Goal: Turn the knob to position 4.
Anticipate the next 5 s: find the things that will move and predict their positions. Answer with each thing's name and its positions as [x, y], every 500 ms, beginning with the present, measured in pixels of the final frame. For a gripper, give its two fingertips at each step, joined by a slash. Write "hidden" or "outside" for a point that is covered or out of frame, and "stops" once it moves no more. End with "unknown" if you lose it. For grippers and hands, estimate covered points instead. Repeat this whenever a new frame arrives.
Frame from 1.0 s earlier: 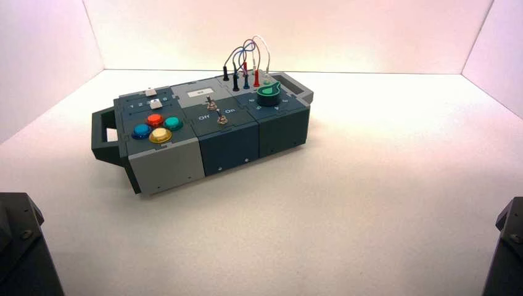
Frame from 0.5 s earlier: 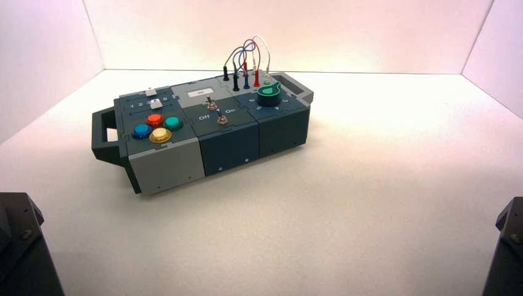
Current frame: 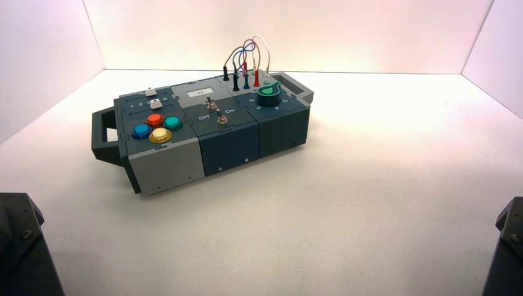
robot's left gripper: outside [211, 16]/[211, 16] [232, 44]/[232, 44] [257, 58]/[257, 58] [250, 59]/[250, 59] [266, 69]/[266, 69] [265, 77]/[265, 77] [265, 77]/[266, 77] [270, 80]/[270, 80] [272, 81]/[272, 81] [278, 82]/[278, 82]

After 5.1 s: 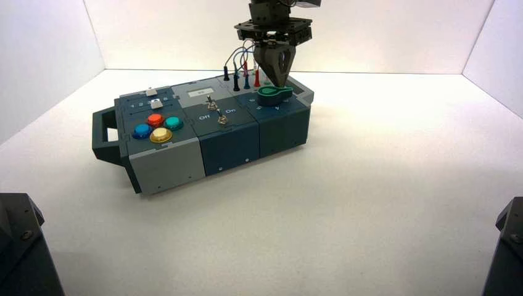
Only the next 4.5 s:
robot's left gripper: [278, 82]/[278, 82] [284, 87]/[284, 87] [285, 89]/[285, 89] [285, 90]/[285, 90] [285, 90]/[285, 90] [285, 91]/[285, 91] [285, 91]/[285, 91] [283, 92]/[283, 92] [295, 81]/[295, 81] outside

